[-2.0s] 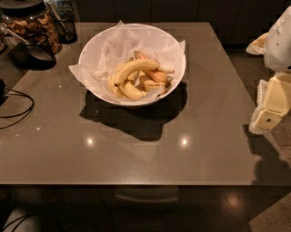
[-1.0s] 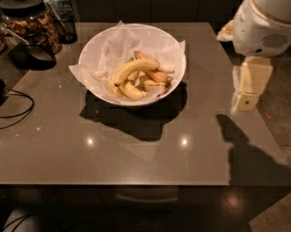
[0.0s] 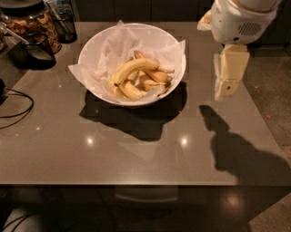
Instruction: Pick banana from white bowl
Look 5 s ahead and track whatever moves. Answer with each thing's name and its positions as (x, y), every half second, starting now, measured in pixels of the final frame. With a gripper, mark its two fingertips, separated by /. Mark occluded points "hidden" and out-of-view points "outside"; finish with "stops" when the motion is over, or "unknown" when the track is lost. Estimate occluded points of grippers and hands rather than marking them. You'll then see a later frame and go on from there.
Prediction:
robot gripper: (221, 98)/(199, 28) (205, 86)/(181, 17) (196, 80)/(170, 10) (191, 79)/(167, 14) (186, 78)/(162, 16) (183, 76)/(157, 17) (179, 75)/(151, 19) (172, 72)/(145, 20) (165, 69)/(141, 24) (156, 68)/(136, 31) (151, 70)/(133, 40)

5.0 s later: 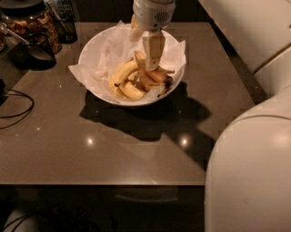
yellow banana: (138, 67) (138, 67) (138, 67) (138, 67) (138, 67) (138, 67) (138, 68) (140, 70) (141, 70) (142, 66) (144, 56)
robot gripper: (151, 70)/(133, 40) (148, 72)/(133, 46) (146, 74)/(132, 51) (145, 76)/(131, 55) (143, 77)/(130, 57) (142, 78)/(128, 59) (139, 77)/(129, 63) (140, 78)/(132, 65) (140, 78)/(133, 66) (142, 74)/(134, 62) (144, 63)/(137, 53)

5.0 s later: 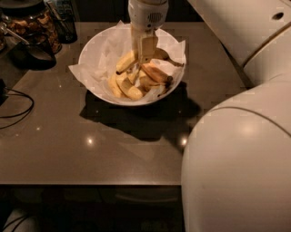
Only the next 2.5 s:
yellow banana: (144, 56) (146, 56) (154, 58) (156, 55) (163, 65) (170, 75)
robot gripper: (144, 63)/(137, 53) (146, 63)/(139, 53) (154, 65)/(146, 53) (155, 63)/(148, 51) (163, 73)/(155, 60) (170, 83)/(161, 68)

